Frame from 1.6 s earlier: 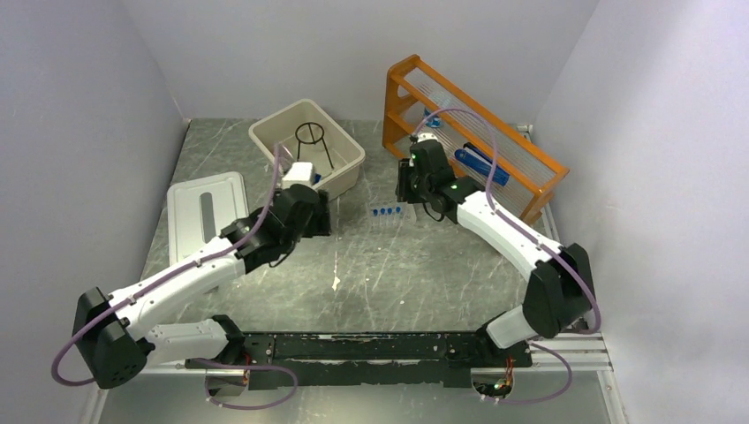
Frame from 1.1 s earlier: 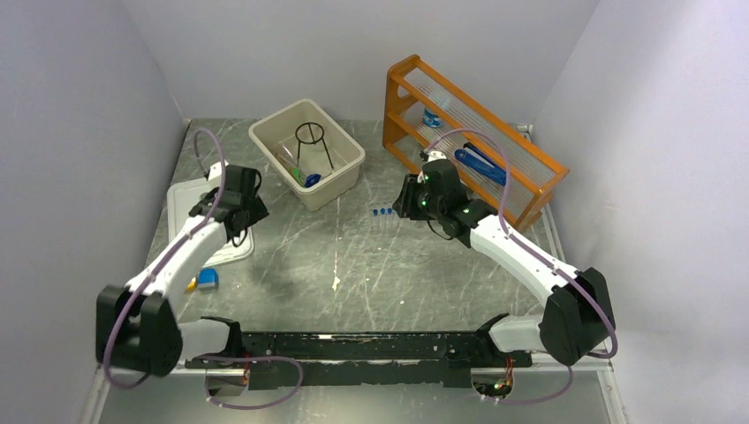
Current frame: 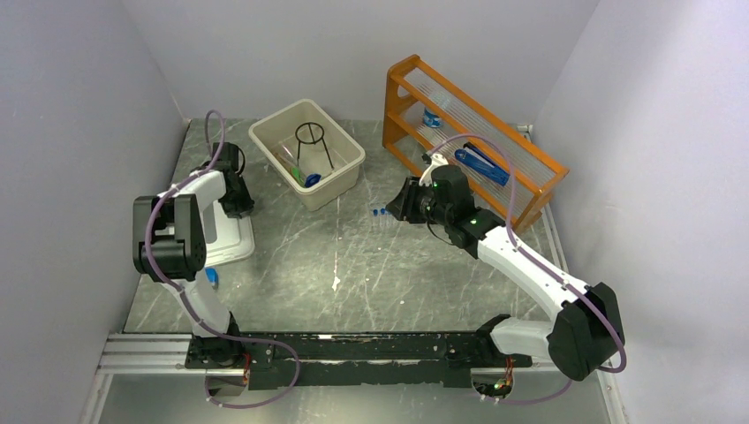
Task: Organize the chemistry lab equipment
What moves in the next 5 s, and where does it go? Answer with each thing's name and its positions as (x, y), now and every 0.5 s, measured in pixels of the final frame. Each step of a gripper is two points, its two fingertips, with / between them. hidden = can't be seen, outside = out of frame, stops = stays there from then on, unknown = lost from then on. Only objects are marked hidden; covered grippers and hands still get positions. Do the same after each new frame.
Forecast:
white plastic bin lid: (209, 218) (215, 219) (221, 220) (223, 222) (226, 225) (223, 221) (240, 188) (288, 144) (302, 147) (312, 148) (312, 148)
robot's left gripper: (242, 217)/(250, 214) (250, 216)/(251, 216) (257, 211)/(258, 210) (262, 216)/(263, 215) (263, 216)/(264, 215) (257, 210)/(259, 209) (215, 164)/(237, 154) (226, 168)/(248, 157) (258, 177)/(273, 166) stops
robot's right gripper: (387, 207)/(396, 207) (385, 209)/(393, 210) (355, 220)/(367, 219) (279, 258)/(298, 258) (255, 252)/(270, 257) (258, 248)/(260, 249) (265, 210)/(267, 210) (328, 167)/(330, 169) (340, 164)/(343, 169) (347, 160)/(361, 170) (355, 166)/(378, 175)

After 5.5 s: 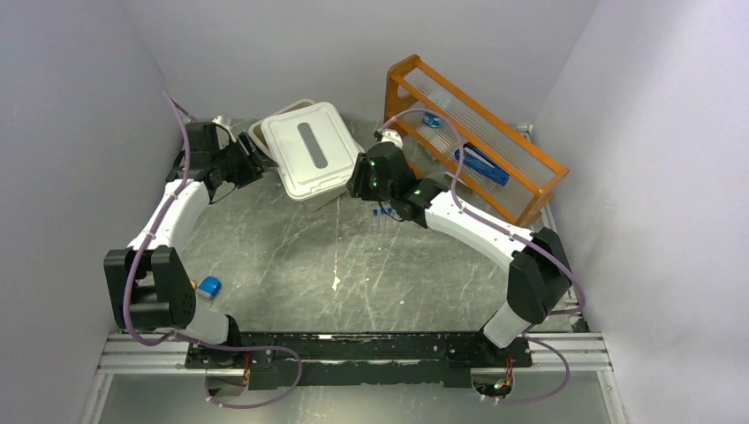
robot's left gripper: (263, 175)/(277, 165) (265, 174)/(281, 164) (266, 172)/(282, 162) (268, 171)/(281, 163) (262, 154)/(279, 146) (299, 123)/(316, 118) (301, 126)/(315, 122) (276, 123)/(305, 119) (223, 166)/(261, 163) (194, 208)/(235, 201) (192, 211)/(233, 203)
robot's right gripper: (348, 184)/(360, 185) (350, 190)/(358, 190) (351, 175)/(359, 175) (351, 170)/(359, 169) (355, 166)/(369, 165) (370, 160)/(388, 159) (389, 182)/(408, 182) (403, 195)/(438, 196) (436, 197)/(476, 201) (456, 203)/(496, 210) (454, 204)/(494, 212)

